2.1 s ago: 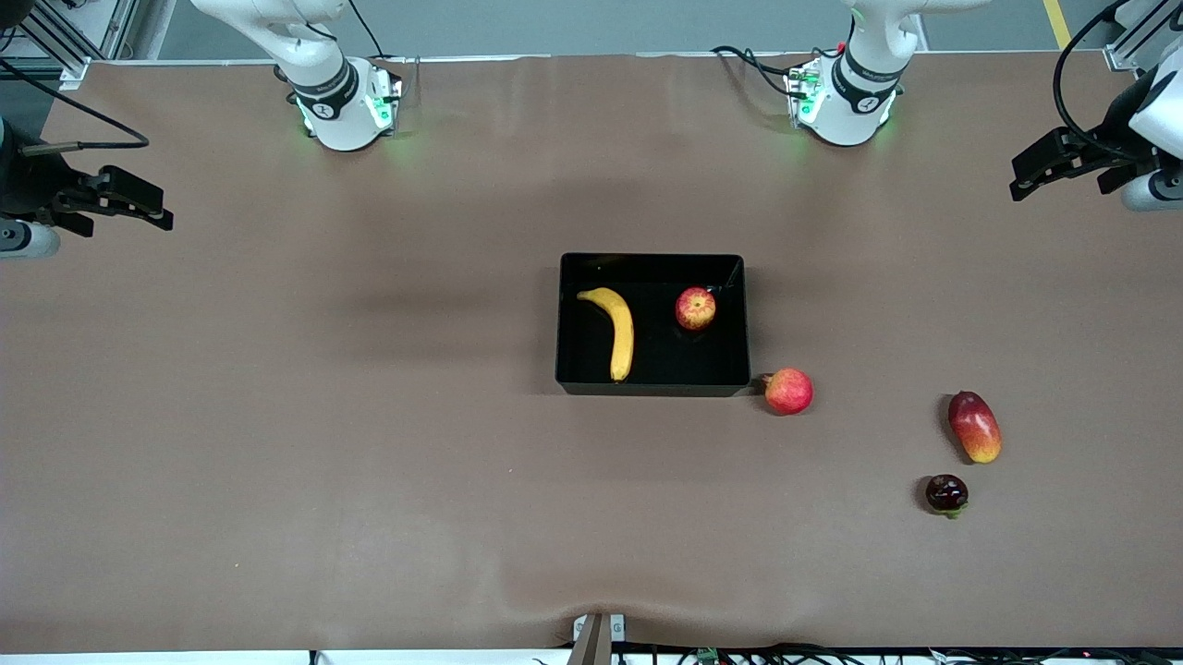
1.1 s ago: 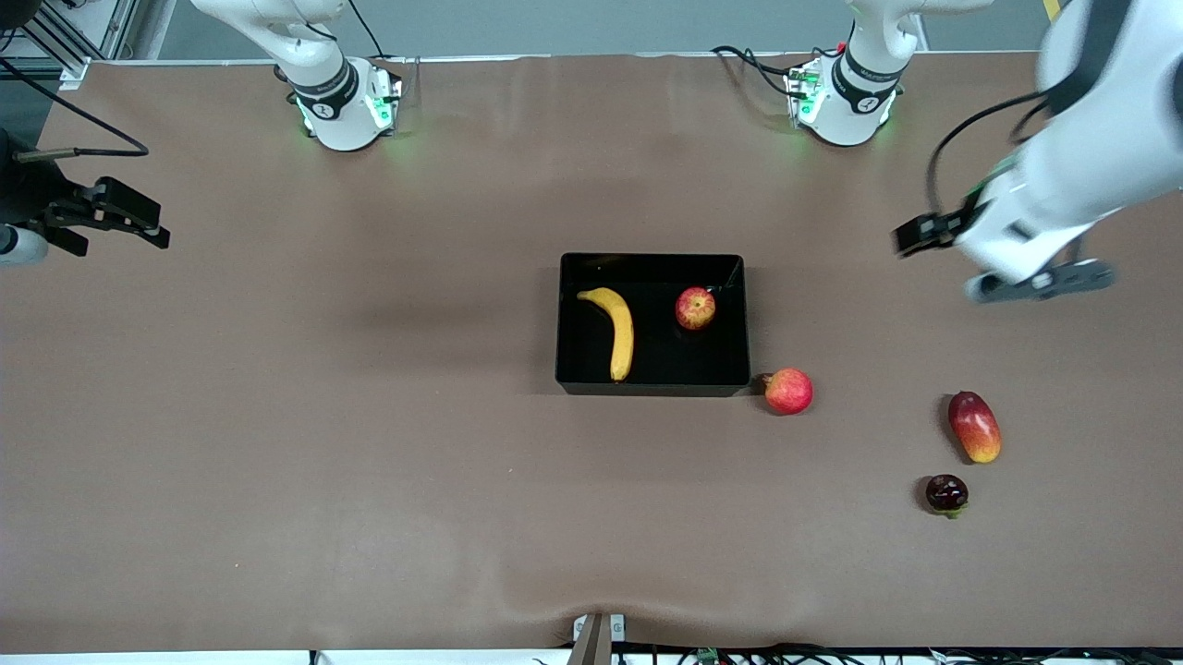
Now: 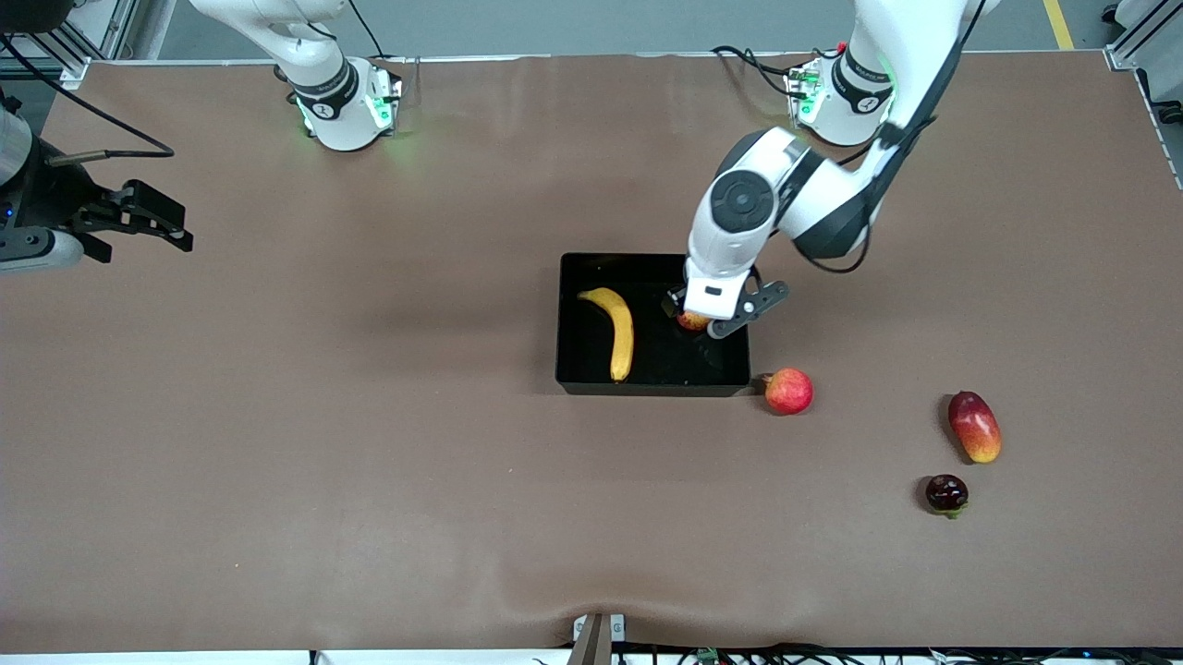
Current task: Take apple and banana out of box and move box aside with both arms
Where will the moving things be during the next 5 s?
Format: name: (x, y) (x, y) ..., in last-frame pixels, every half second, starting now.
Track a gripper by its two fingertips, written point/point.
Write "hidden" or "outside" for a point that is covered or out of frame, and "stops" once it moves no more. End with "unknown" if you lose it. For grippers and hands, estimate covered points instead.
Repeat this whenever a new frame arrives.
red-yellow apple: (695, 308) hidden hidden hidden hidden (911, 364) stops
robot's left gripper: (680, 310)/(723, 283) (676, 321)/(715, 294) (680, 321)/(710, 300) (713, 330)/(748, 305) (857, 363)/(896, 340) (898, 374)/(932, 355) (898, 372)/(932, 356) (881, 378)/(928, 359) (765, 339)/(814, 317) (654, 304)/(702, 285) (616, 321)/(663, 308)

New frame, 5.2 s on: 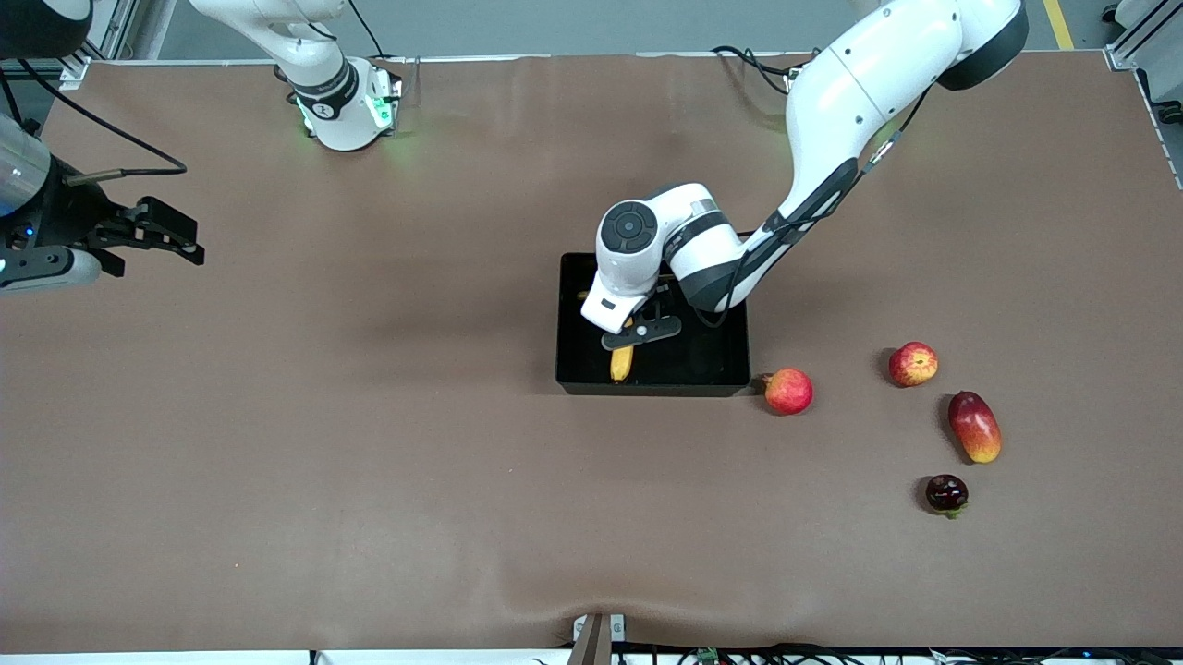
yellow banana: (614, 331) (614, 331) (614, 333) (664, 347) (715, 361) (781, 394) (848, 426) (872, 446) stops
black box: (653, 325) (653, 325) (653, 325) (654, 334) (656, 342) (656, 342) (656, 342) (656, 342) (659, 341) (659, 343) (620, 368)
robot's left gripper: (605, 323)/(651, 311) (604, 326)/(641, 317) (612, 327)/(630, 322) (620, 347)/(639, 340) (705, 355)/(728, 346) (857, 377)/(881, 370) (882, 416)/(904, 411) (870, 443)/(893, 439) (874, 471)/(927, 462) (937, 439)/(1004, 421) (979, 335)/(1058, 318)
robot's right gripper: (131, 273)/(204, 261) (159, 288)/(231, 274) (209, 291)/(279, 277) (281, 298)/(347, 284) (348, 302)/(408, 289) (446, 325)/(501, 317) (522, 331)/(572, 321) (535, 341)/(583, 327) (556, 362)/(590, 352) (575, 360)/(576, 359) (534, 392)/(536, 392)

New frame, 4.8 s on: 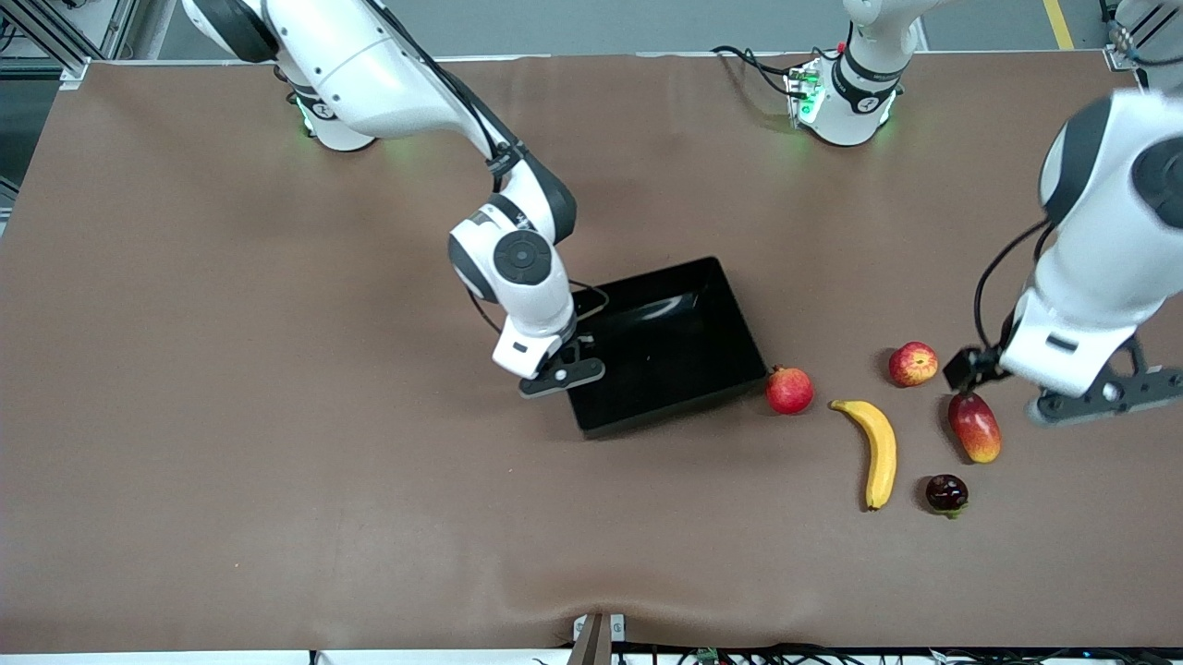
black box: (656, 347) (578, 392) (462, 382) (346, 372) (281, 375) (260, 371) stops
robot's left gripper: (966, 389)/(1042, 372) (988, 290)/(1072, 275) (1024, 243)/(1106, 228) (1017, 222)/(1097, 207) (1025, 211)/(1107, 198) (1009, 202)/(1091, 191) (997, 198)/(1079, 187) (1001, 206)/(1083, 195) (1011, 206)/(1092, 194) (1020, 205)/(1103, 192) (1028, 203)/(1112, 190)
robot's right gripper: (563, 373)/(565, 372) (479, 408)/(481, 407) (354, 401)/(356, 400) (235, 388)/(237, 388) (194, 385)/(196, 385) (175, 370)/(177, 370) (173, 367)/(182, 367) (139, 381)/(185, 377) (176, 347)/(235, 346) (133, 296)/(199, 296) (84, 237)/(153, 240)

